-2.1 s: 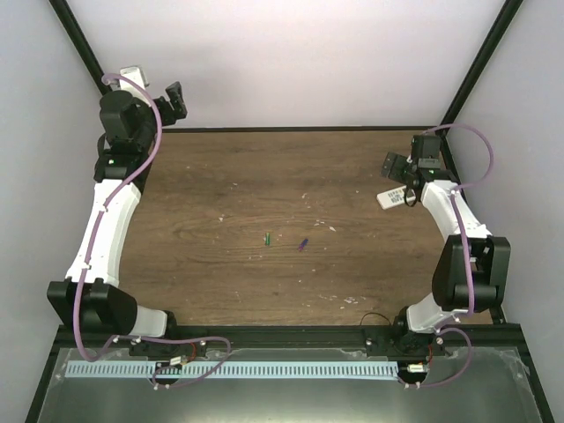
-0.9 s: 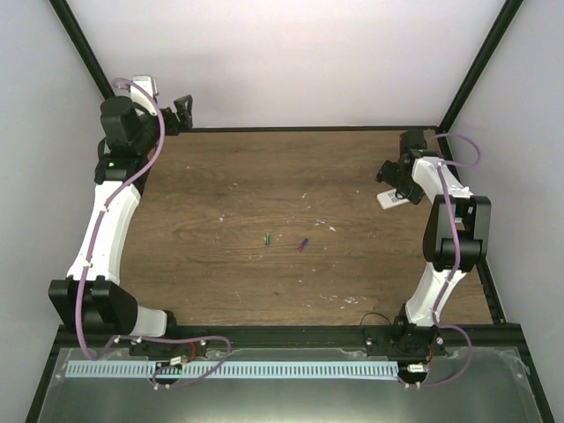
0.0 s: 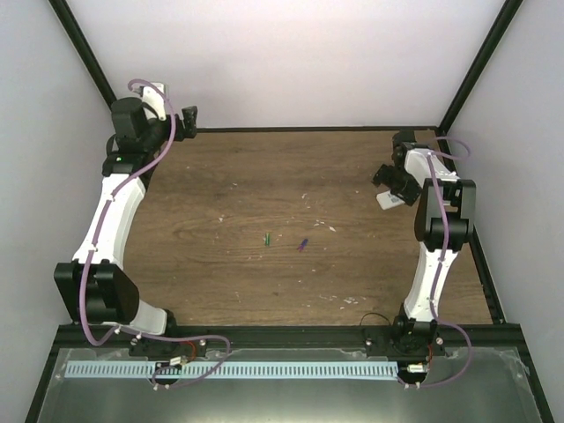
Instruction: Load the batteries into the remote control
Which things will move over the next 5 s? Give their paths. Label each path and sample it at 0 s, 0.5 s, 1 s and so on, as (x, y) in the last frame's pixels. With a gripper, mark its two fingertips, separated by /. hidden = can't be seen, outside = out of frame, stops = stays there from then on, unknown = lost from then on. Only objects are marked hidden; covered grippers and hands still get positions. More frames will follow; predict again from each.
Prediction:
white remote control: (397, 197) (397, 197) (396, 197) (392, 197) (352, 189) (306, 180) (299, 191) (300, 193) (298, 183) (280, 142) (270, 146)
robot's left gripper: (162, 106)/(196, 108) (163, 107)/(196, 110) (164, 109)/(198, 112) (168, 111)/(200, 114) (171, 118)/(202, 119) (178, 131)/(207, 129) (196, 138)/(225, 135) (205, 136)/(232, 132) (219, 137)/(241, 129) (244, 139)/(257, 128) (260, 144)/(272, 134)
robot's right gripper: (381, 186)/(406, 202) (381, 191)/(407, 206) (381, 194)/(404, 207) (383, 201)/(397, 207) (350, 205)/(364, 207) (299, 189)/(313, 187) (295, 201)/(308, 197) (297, 203)/(311, 199) (297, 199)/(310, 195) (277, 155)/(290, 150) (269, 160)/(281, 155)

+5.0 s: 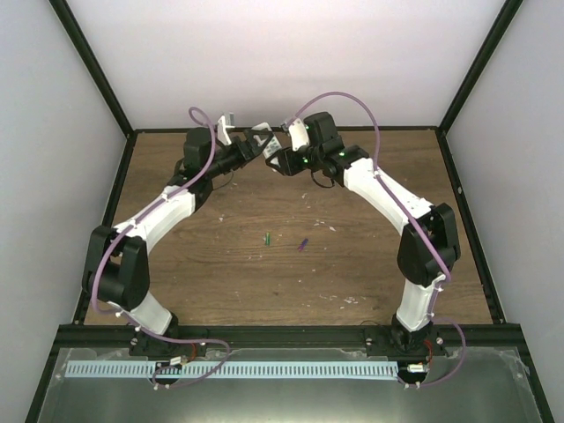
white remote control: (270, 146) (268, 146) (267, 145) (267, 145) (264, 145) (261, 150) (262, 155) (263, 156) (264, 156) (266, 156) (272, 159)
robot's left gripper: (260, 144)/(272, 134) (260, 142)/(269, 136) (260, 140)/(265, 137) (261, 140)/(263, 138) (254, 133)/(255, 132) (257, 142)/(257, 143) (257, 144)/(257, 145) (259, 145)/(259, 147) (260, 145)/(260, 148) (256, 143)/(258, 150) (222, 130)/(235, 125)
robot's right gripper: (269, 160)/(282, 155) (267, 161)/(279, 155) (267, 162)/(279, 155) (268, 162)/(280, 155) (264, 169)/(283, 155) (273, 172)/(285, 159) (271, 176)/(276, 168) (271, 172)/(273, 168) (271, 172)/(272, 170) (273, 171)/(274, 169) (279, 173)/(282, 171)

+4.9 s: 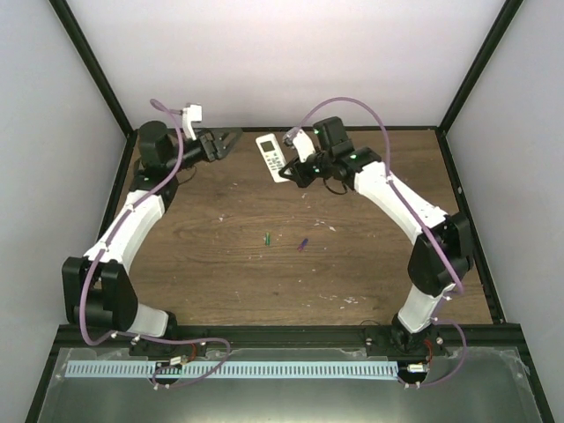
white remote control: (273, 158) (269, 164) (265, 168) (259, 170) (257, 171) (257, 171) (257, 169) (256, 168) (254, 170) (253, 181) (254, 181)
white battery cover: hidden hidden hidden hidden (269, 172) (270, 171) (271, 169) (269, 171) (267, 177) (266, 190) (267, 190)
robot's left gripper: (228, 130)/(241, 131) (219, 157)/(229, 140) (234, 168)/(240, 148) (238, 167)/(242, 151) (242, 167)/(245, 156) (244, 165)/(245, 160) (245, 163)/(246, 159) (241, 154)/(242, 151) (244, 151)/(245, 150) (246, 166)/(247, 166) (247, 164)/(248, 163)
robot's right gripper: (282, 172)/(284, 170) (278, 181)/(280, 179) (277, 175)/(279, 172) (273, 173)/(274, 171) (272, 172)/(273, 170) (271, 172)/(272, 170) (270, 173)/(275, 165) (264, 187)/(279, 160) (275, 195)/(293, 162) (270, 203)/(283, 170) (270, 209)/(280, 179)

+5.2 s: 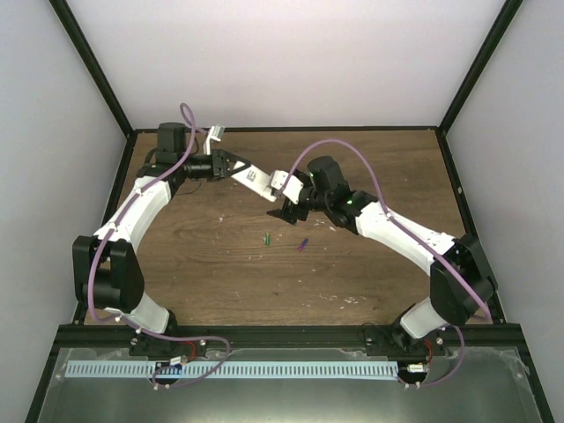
robot's left gripper: (248, 165)/(250, 164) (249, 166)/(250, 165) (249, 165)/(250, 165) (249, 166)/(250, 165) (248, 166)/(250, 165) (249, 165)/(250, 164) (247, 167)/(249, 166) (247, 167)/(249, 166) (246, 168)/(248, 167) (238, 163)/(240, 162) (236, 163)/(239, 163)
robot's right gripper: (270, 209)/(280, 180) (270, 205)/(279, 180) (272, 202)/(279, 182) (273, 200)/(279, 184) (273, 199)/(279, 184) (274, 199)/(279, 184) (273, 201)/(279, 186) (273, 201)/(279, 186) (273, 202)/(278, 187) (287, 204)/(290, 195) (286, 211)/(297, 188)

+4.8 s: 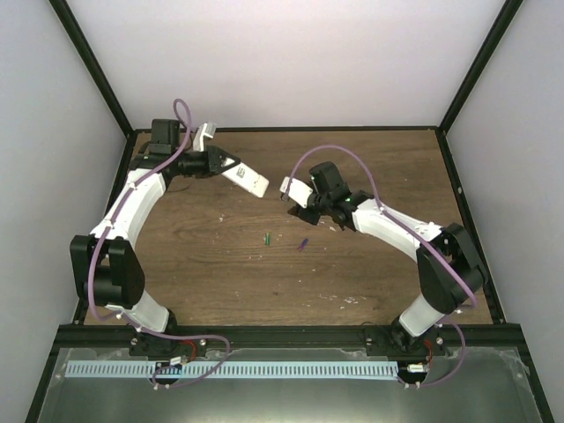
robot's right gripper: (291, 209)/(297, 194) (273, 201)/(284, 176) (260, 210)/(268, 184) (256, 203)/(263, 181) (256, 203)/(263, 181) (258, 199)/(263, 182) stops

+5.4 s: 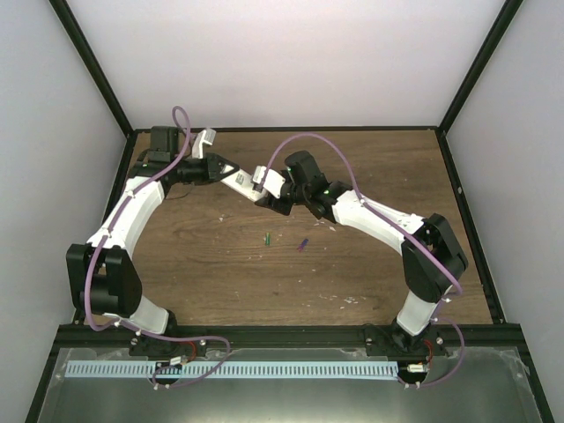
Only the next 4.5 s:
white remote control: (243, 183) (245, 185) (246, 184) (247, 183) (247, 183) (241, 175) (236, 176) (242, 194) (247, 201) (248, 197)
white battery cover: (256, 191) (257, 193) (258, 192) (260, 191) (261, 190) (284, 198) (314, 201) hidden hidden hidden
robot's left gripper: (235, 168)/(237, 168) (236, 170)/(239, 169) (236, 171)/(239, 170) (237, 168)/(240, 168) (238, 168)/(240, 167) (230, 161)/(232, 160) (228, 159)/(231, 158) (236, 185)/(239, 184) stops
robot's right gripper: (259, 199)/(264, 184) (261, 201)/(266, 186) (263, 201)/(267, 186) (264, 199)/(269, 184) (266, 199)/(271, 184) (289, 208)/(295, 194) (310, 209)/(317, 197) (330, 207)/(340, 198) (332, 207)/(346, 197) (330, 202)/(348, 189)

